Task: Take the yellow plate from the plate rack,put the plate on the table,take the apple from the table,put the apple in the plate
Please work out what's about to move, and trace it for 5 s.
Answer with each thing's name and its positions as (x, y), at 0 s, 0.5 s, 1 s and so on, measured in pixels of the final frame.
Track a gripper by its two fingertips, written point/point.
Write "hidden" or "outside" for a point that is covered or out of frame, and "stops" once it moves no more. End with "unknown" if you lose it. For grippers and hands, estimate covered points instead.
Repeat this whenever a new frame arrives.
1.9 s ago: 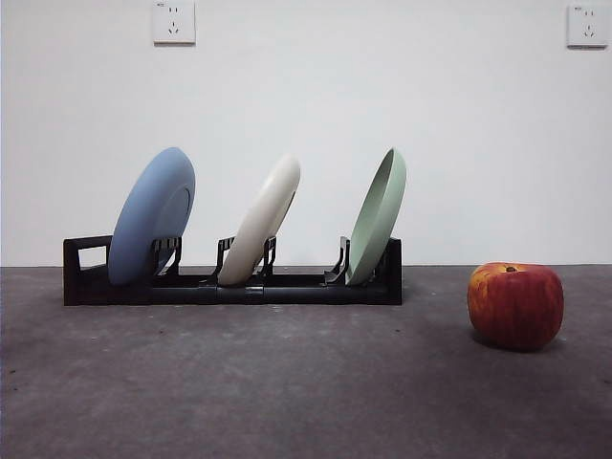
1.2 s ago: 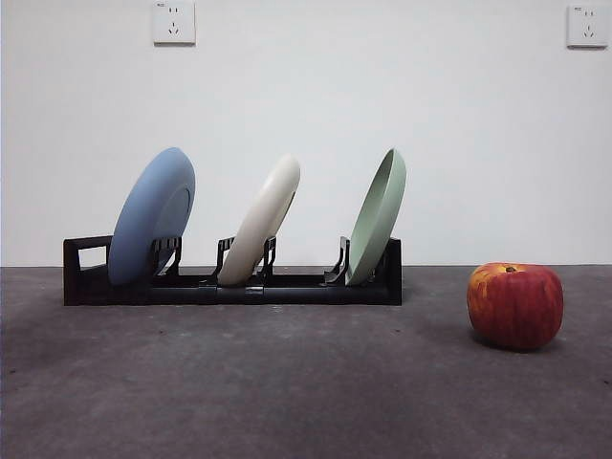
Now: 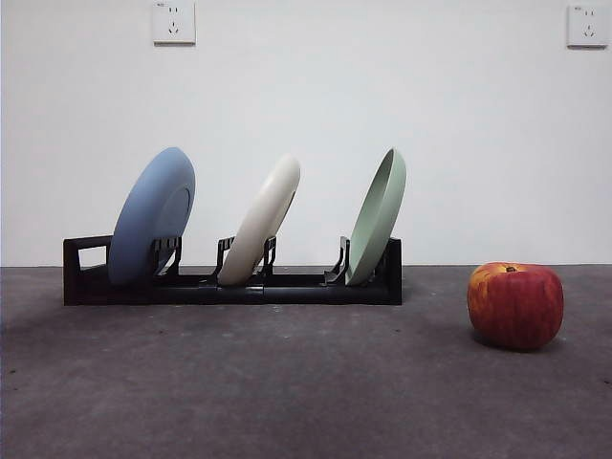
pale yellow plate: (259, 220) (259, 220) (259, 220) (259, 220) (258, 212) (246, 93) (213, 58) (239, 246) (242, 335) (242, 352) (242, 354)
left gripper: outside (223, 74)/(273, 34) (253, 165)/(306, 160) (264, 190)/(295, 190) (266, 181)/(284, 184) (248, 40)/(263, 43) (216, 9)/(227, 22) (228, 242)/(233, 266) (243, 350)/(246, 375) (287, 387)/(329, 360) (309, 51)/(348, 57)

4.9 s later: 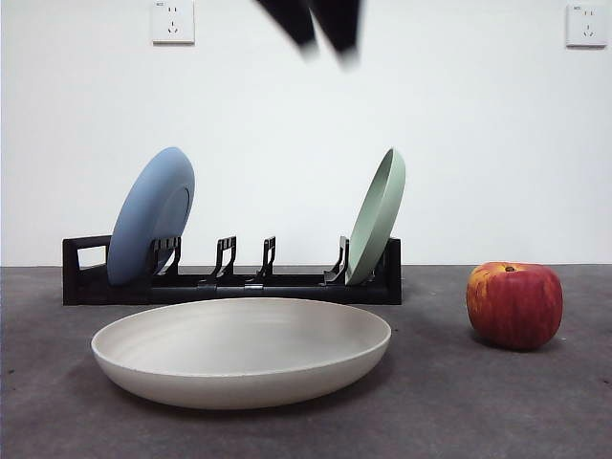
red apple: (515, 305) (515, 305) (515, 305) (515, 303) (437, 210) (300, 191) (263, 300) (267, 312) (265, 313) stops
right gripper: outside (488, 133)/(574, 169) (479, 225)/(562, 240) (470, 308)/(551, 303) (393, 211)/(472, 215) (255, 191)/(333, 197) (214, 310)/(296, 297) (217, 323)/(301, 308) (215, 320)/(311, 310) (219, 279)/(326, 279) (253, 101)/(359, 134)

